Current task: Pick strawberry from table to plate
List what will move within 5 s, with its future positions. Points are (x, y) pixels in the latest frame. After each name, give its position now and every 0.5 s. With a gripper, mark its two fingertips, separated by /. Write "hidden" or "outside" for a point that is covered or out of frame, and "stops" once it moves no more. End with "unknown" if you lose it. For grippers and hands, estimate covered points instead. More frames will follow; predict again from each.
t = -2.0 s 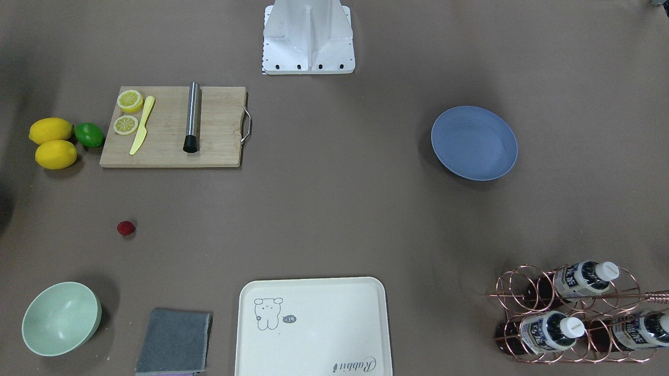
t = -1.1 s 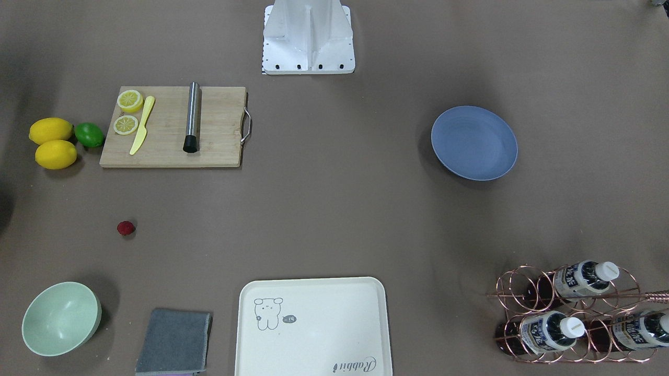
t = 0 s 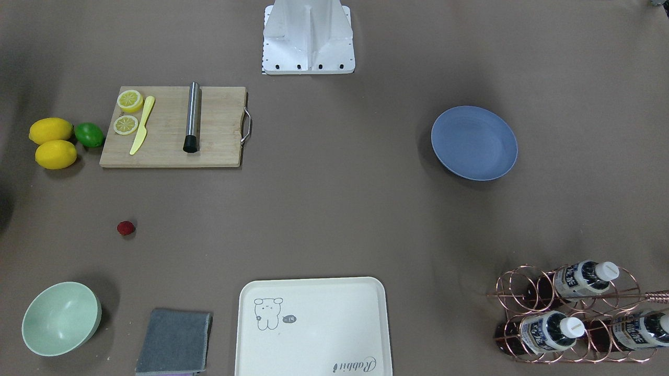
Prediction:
blue plate: (475, 143) (475, 143) (475, 143) (475, 143) (475, 143) (475, 143) (471, 145) (458, 144) (418, 147) (368, 150) (328, 149)
robot's left gripper: outside outside outside/(652, 138) (600, 153)/(567, 150) (547, 150)/(517, 146) (526, 149)/(501, 147) (509, 149)/(506, 148) (502, 144)/(500, 143) (461, 147)/(460, 146) (406, 148)/(405, 148) (373, 144)/(371, 144)
robot's right gripper: outside outside outside outside outside outside outside outside (55, 169)/(7, 180) (112, 195)/(68, 205) (135, 219)/(98, 228)

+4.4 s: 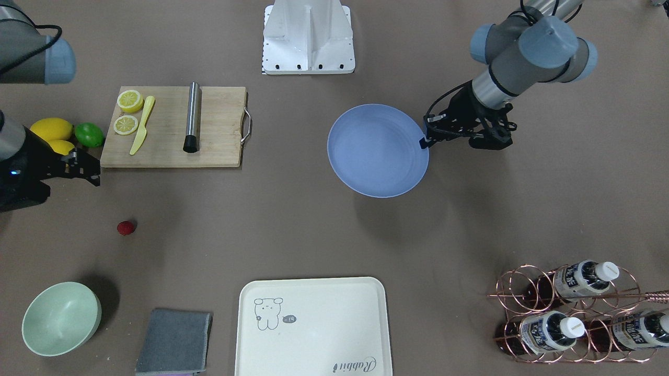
blue plate: (378, 150) (334, 149) (327, 153) stops
red strawberry: (125, 228) (125, 228) (124, 228) (132, 225) (177, 203) (246, 171) (318, 149) (326, 152) stops
robot's left gripper: (416, 148)/(414, 147) (377, 144)/(376, 144) (368, 143)/(366, 143) (374, 138)/(351, 137) (421, 152)/(390, 149) (505, 172)/(469, 167) (529, 172)/(493, 167) (532, 169)/(495, 165) (545, 164)/(507, 160) (620, 154)/(575, 150) outside/(637, 139)
robot's right gripper: (103, 185)/(57, 195) (133, 218)/(96, 226) (134, 221)/(105, 227) (133, 222)/(120, 225) (183, 197)/(169, 200) (278, 153)/(265, 154) (323, 143)/(310, 144) (328, 146)/(311, 147) (306, 150)/(269, 152) (147, 179)/(102, 184) outside

